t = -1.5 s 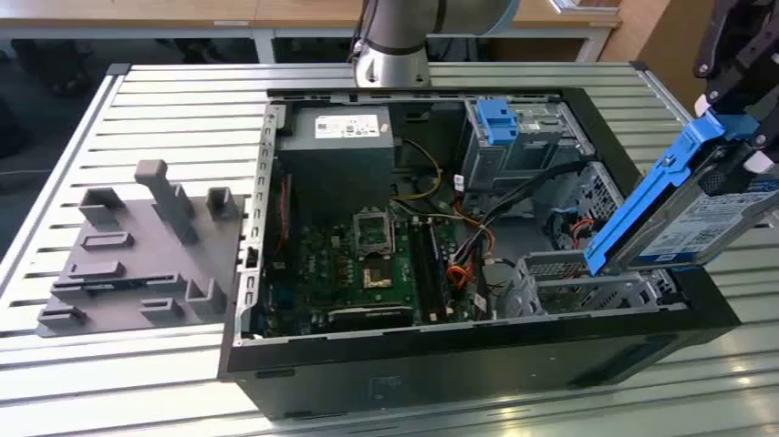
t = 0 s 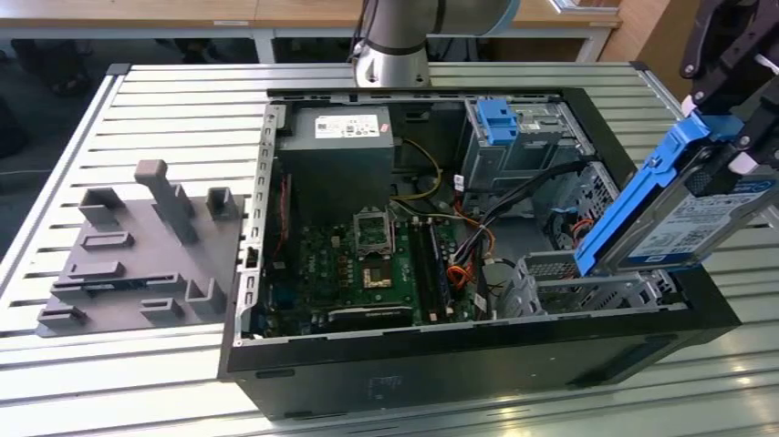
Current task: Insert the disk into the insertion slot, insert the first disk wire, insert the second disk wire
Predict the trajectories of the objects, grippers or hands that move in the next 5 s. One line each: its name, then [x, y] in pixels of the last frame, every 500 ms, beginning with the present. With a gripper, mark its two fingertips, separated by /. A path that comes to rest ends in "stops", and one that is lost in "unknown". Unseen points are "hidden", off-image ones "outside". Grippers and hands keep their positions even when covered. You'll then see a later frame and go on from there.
hard disk in blue caddy: [691, 198] [684, 197] [676, 197] [671, 197] [668, 198] [664, 198] [661, 198] [656, 197] [652, 197] [648, 197] [643, 199]
black two-finger gripper: [696, 169]/[707, 189] [686, 168]/[697, 188] [677, 168]/[687, 188] [668, 169]/[678, 188] [666, 170]/[676, 189] [662, 171]/[672, 190] [658, 171]/[668, 190] [653, 171]/[663, 190] [648, 170]/[658, 190] [643, 171]/[653, 190] [638, 173]/[647, 192]

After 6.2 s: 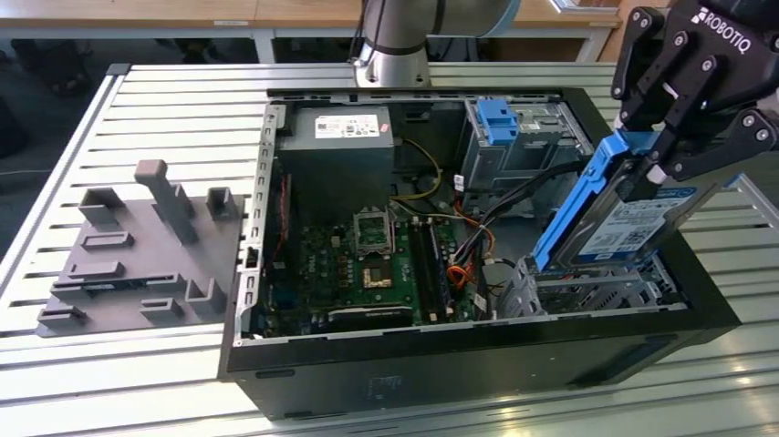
hard disk in blue caddy: [632, 204] [630, 206] [628, 207] [627, 209] [625, 211] [623, 213] [622, 215] [620, 217] [619, 220] [617, 222] [615, 225]
black two-finger gripper: [626, 177]/[634, 197] [624, 179]/[632, 198] [622, 181]/[631, 200] [621, 183]/[629, 203] [619, 185]/[627, 205] [617, 187]/[625, 207] [615, 190]/[624, 209] [613, 193]/[622, 212] [611, 195]/[620, 215] [609, 198]/[618, 218] [607, 201]/[615, 220]

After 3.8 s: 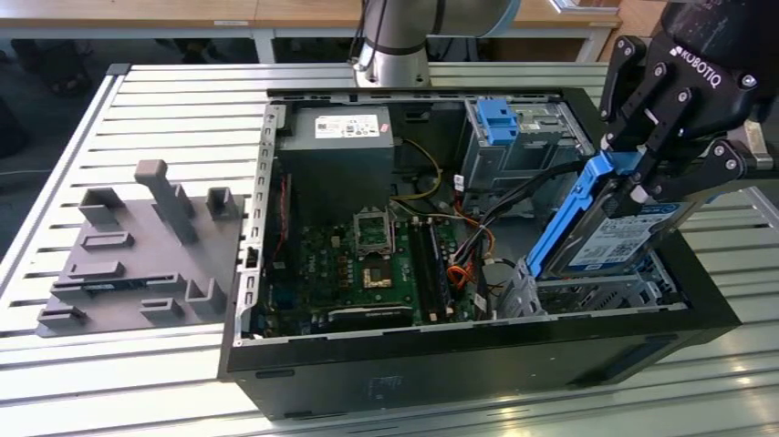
hard disk in blue caddy: [620, 218] [618, 221] [616, 224] [614, 227] [612, 230] [609, 233] [607, 236] [605, 239] [603, 242] [600, 245] [598, 248]
black two-finger gripper: [612, 194]/[621, 214] [610, 197]/[618, 216] [608, 200]/[616, 219] [605, 203]/[614, 222] [603, 206]/[611, 225] [601, 209]/[609, 228] [599, 213]/[606, 231] [596, 216]/[604, 234] [593, 220]/[601, 238] [590, 223]/[598, 242] [587, 226]/[595, 245]

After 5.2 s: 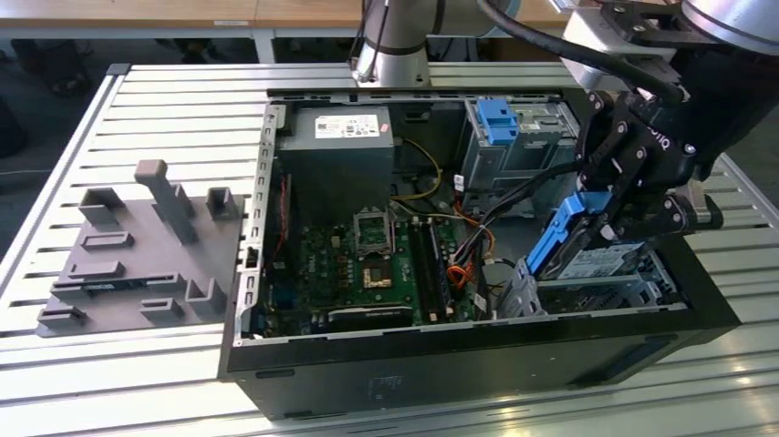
hard disk in blue caddy: [598, 250] [595, 253] [593, 256] [592, 259] [590, 262] [588, 264] [587, 266] [585, 269] [581, 275] [575, 283] [568, 292]
black two-finger gripper: [587, 228]/[594, 246] [584, 231]/[592, 249] [582, 234]/[589, 252] [579, 238]/[587, 255] [578, 241]/[585, 258] [576, 244]/[584, 261] [575, 246]/[582, 263] [574, 248]/[580, 265] [572, 250]/[578, 265] [571, 251]/[575, 263] [569, 253]/[572, 261]

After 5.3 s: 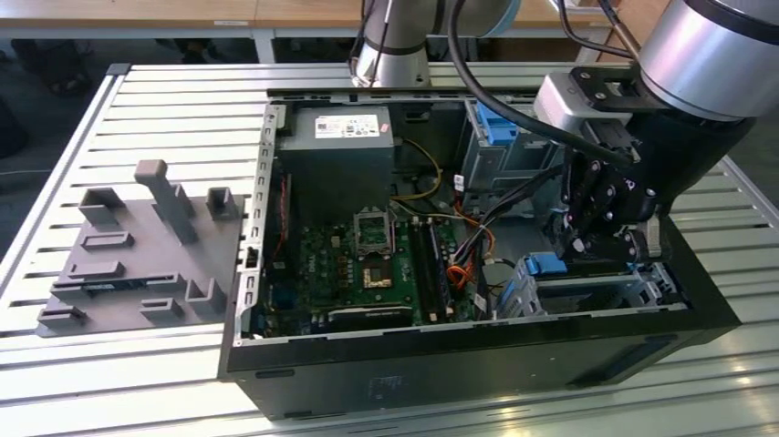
black two-finger gripper: [568, 254]/[571, 260] [569, 253]/[572, 259] [570, 252]/[572, 258] [570, 252]/[573, 258] [574, 251]/[576, 257] [580, 250]/[583, 256] [587, 250]/[589, 256] [594, 249]/[596, 255] [599, 248]/[601, 254] [601, 245]/[604, 251] [603, 242]/[607, 248]

